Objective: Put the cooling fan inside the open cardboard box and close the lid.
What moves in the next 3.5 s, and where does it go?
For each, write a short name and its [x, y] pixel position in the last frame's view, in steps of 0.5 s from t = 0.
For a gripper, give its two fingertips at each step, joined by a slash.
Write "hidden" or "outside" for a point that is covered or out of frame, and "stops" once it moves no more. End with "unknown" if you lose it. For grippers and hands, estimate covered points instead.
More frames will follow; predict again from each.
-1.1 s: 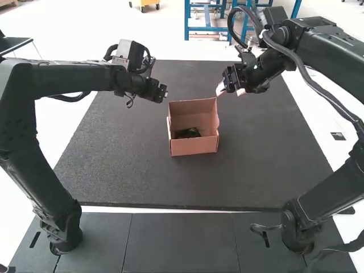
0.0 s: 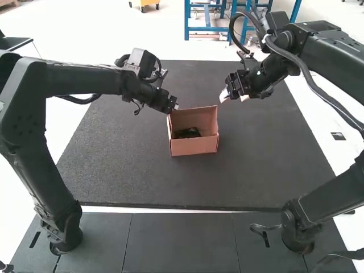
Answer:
cardboard box lid: [193, 112] [193, 117] [192, 123] stops
robot's left gripper: [154, 100]/[175, 107] [161, 110]/[181, 118] [163, 118]/[183, 126] [163, 124]/[183, 131] [163, 126]/[184, 132] [145, 104]/[167, 108] [117, 94]/[142, 95] [78, 104]/[104, 102]
robot's right gripper: [223, 100]/[242, 98] [223, 100]/[241, 97] [225, 101]/[244, 98] [226, 103]/[244, 101] [226, 103]/[244, 100] [228, 90]/[246, 89] [239, 75]/[263, 74] [244, 100]/[268, 101]

